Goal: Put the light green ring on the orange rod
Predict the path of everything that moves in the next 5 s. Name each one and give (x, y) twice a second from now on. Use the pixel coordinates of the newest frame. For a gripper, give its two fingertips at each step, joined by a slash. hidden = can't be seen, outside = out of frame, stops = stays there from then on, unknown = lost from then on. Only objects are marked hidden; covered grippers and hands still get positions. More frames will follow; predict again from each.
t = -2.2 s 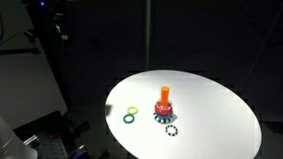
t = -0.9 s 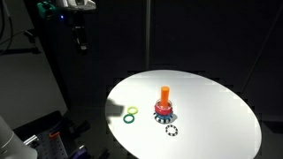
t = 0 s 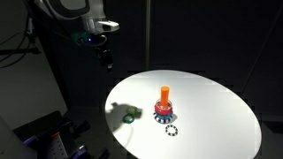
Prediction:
gripper: (110, 73)/(104, 67) (121, 87)/(113, 80) (128, 90)/(120, 83) (128, 91)/(120, 84) (131, 96)/(122, 89) (132, 104)/(124, 97) (134, 109)/(126, 102) (136, 112)/(127, 105) (137, 115)/(129, 107) stops

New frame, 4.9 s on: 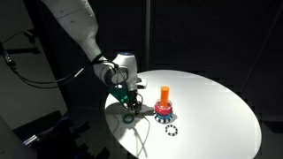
light green ring: (132, 110) (135, 109) (140, 103) (147, 96) (153, 90) (159, 87) (163, 88) (164, 88) (163, 88) (162, 89) (162, 96)
gripper: (137, 115)/(130, 108) (140, 113)/(133, 107) (145, 107)/(138, 101) (152, 100)/(145, 94) (160, 93)/(152, 87) (166, 90)/(158, 84) (170, 93)/(163, 87) (171, 93)/(164, 86) (169, 92)/(162, 85) (167, 92)/(161, 85) (166, 95)/(159, 87)

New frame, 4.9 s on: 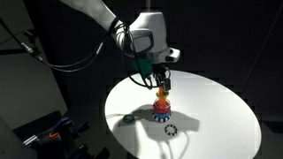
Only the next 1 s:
light green ring: (162, 95) (163, 102) (163, 102)
gripper: (166, 95)/(159, 87) (166, 95)/(158, 86) (157, 97)/(149, 87)

